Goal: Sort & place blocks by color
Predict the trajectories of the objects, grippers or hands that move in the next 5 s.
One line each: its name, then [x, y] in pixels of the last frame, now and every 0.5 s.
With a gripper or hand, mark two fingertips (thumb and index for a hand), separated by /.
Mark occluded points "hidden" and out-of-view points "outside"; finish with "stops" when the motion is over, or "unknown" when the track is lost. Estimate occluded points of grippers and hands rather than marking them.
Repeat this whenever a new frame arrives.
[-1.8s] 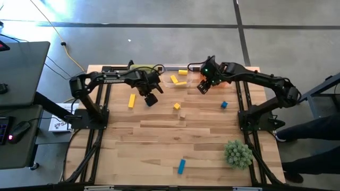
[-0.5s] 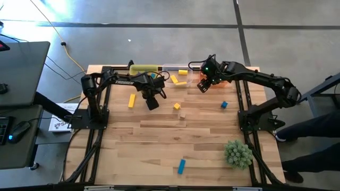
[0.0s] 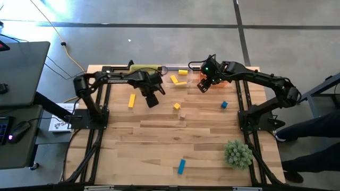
robot's left gripper: [150, 96]/[152, 99] [149, 71]/[151, 74] [143, 68]/[146, 70] [144, 74]/[147, 75] [143, 74]/[148, 76] [146, 72]/[150, 75] [144, 75]/[148, 79] stops
robot's right gripper: [202, 83]/[207, 79] [199, 81]/[204, 77] [192, 78]/[196, 74] [189, 80]/[193, 76] [187, 85]/[190, 80] [182, 92]/[186, 88] [179, 102]/[183, 98] [174, 107]/[179, 102] [175, 108]/[180, 103] [174, 107]/[176, 105] [166, 88]/[168, 86]

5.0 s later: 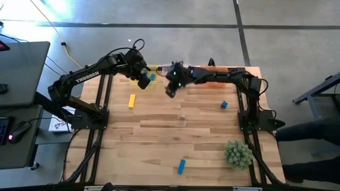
robot's left gripper: [143, 77]/[147, 81] [142, 77]/[147, 81] [143, 80]/[147, 83] [140, 84]/[145, 88] [131, 94]/[137, 98] [131, 94]/[137, 98] [134, 98]/[139, 103] [136, 103]/[139, 111] stops
robot's right gripper: [166, 88]/[168, 86] [176, 78]/[178, 76] [180, 78]/[182, 76] [179, 78]/[182, 74] [177, 72]/[180, 68] [180, 69]/[183, 66] [185, 77]/[188, 73] [186, 98]/[189, 93] [192, 108]/[194, 102] [209, 112]/[211, 106] [216, 106]/[220, 101]

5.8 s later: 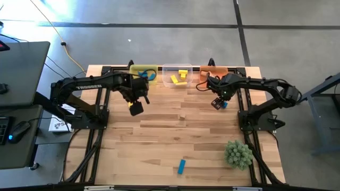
blue cube: [224, 105] [224, 105] [224, 105] hidden hidden [187, 75] [180, 68] [175, 69] [173, 70] [172, 68] [171, 66]
robot's left gripper: [137, 100]/[139, 107] [136, 98]/[139, 105] [137, 98]/[139, 105] [139, 96]/[142, 104] [142, 89]/[146, 95] [152, 80]/[157, 85] [164, 68]/[168, 70] [168, 68]/[170, 69] [170, 68]/[171, 69] stops
robot's right gripper: [221, 104]/[226, 99] [222, 107]/[227, 102] [222, 107]/[226, 104] [216, 109]/[219, 107] [196, 92]/[198, 90] [186, 76]/[187, 73] [179, 69]/[180, 65] [175, 73]/[174, 69] [172, 73]/[171, 68] [170, 70]/[170, 65] [169, 69]/[169, 64]

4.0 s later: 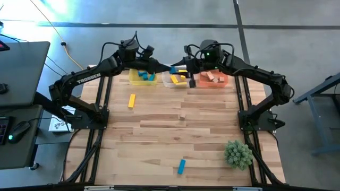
blue cube: [173, 70] [172, 68] [171, 66] [169, 65] [159, 66] hidden hidden hidden hidden hidden [149, 79]
human hand: outside outside outside outside outside outside outside outside outside [337, 70]/[302, 81] [330, 84]/[293, 88]
robot's left gripper: [170, 68]/[171, 69] [171, 66]/[171, 67] [171, 66]/[171, 67] [171, 66]/[171, 67] [164, 66]/[166, 67] [148, 66]/[151, 68] [146, 72]/[149, 74] [146, 74]/[149, 77] [144, 74]/[148, 78] [143, 72]/[147, 77] [142, 68]/[146, 73]
robot's right gripper: [172, 73]/[171, 68] [170, 70]/[170, 65] [169, 69]/[169, 64] [170, 67]/[170, 59] [174, 63]/[176, 53] [173, 63]/[176, 54] [171, 67]/[175, 59] [169, 76]/[172, 68] [171, 81]/[175, 73] [170, 90]/[174, 83] [168, 98]/[172, 91]

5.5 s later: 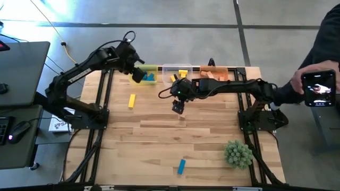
robot's left gripper: [137, 70]/[142, 74] [136, 84]/[141, 89] [137, 96]/[142, 101] [138, 97]/[143, 102] [138, 97]/[143, 102] [138, 97]/[143, 102] [138, 95]/[143, 101] [137, 89]/[142, 95] [136, 76]/[140, 83] [135, 68]/[140, 74] [130, 64]/[136, 69]
robot's right gripper: [173, 103]/[176, 95] [178, 110]/[179, 102] [184, 115]/[181, 107] [187, 120]/[181, 114] [185, 119]/[179, 113] [185, 120]/[180, 114] [184, 118]/[181, 115] [179, 116]/[179, 113] [175, 101]/[175, 98] [184, 82]/[185, 79] [198, 69]/[200, 67]

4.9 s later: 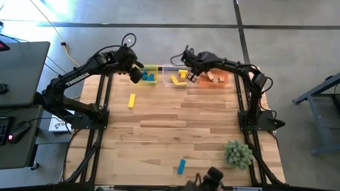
robot's left gripper: [131, 64]/[137, 70] [128, 62]/[134, 66] [132, 67]/[139, 70] [134, 72]/[140, 75] [129, 77]/[136, 79] [128, 87]/[135, 88] [127, 97]/[134, 98] [127, 102]/[134, 103] [127, 105]/[132, 105] [128, 104]/[131, 105] [133, 104]/[135, 106]
robot's right gripper: [196, 70]/[198, 67] [205, 66]/[207, 65] [205, 73]/[207, 71] [204, 76]/[208, 74] [203, 77]/[207, 74] [204, 77]/[208, 75] [205, 78]/[208, 75] [205, 77]/[208, 75] [204, 78]/[208, 75] [204, 78]/[208, 76] [196, 75]/[200, 72]

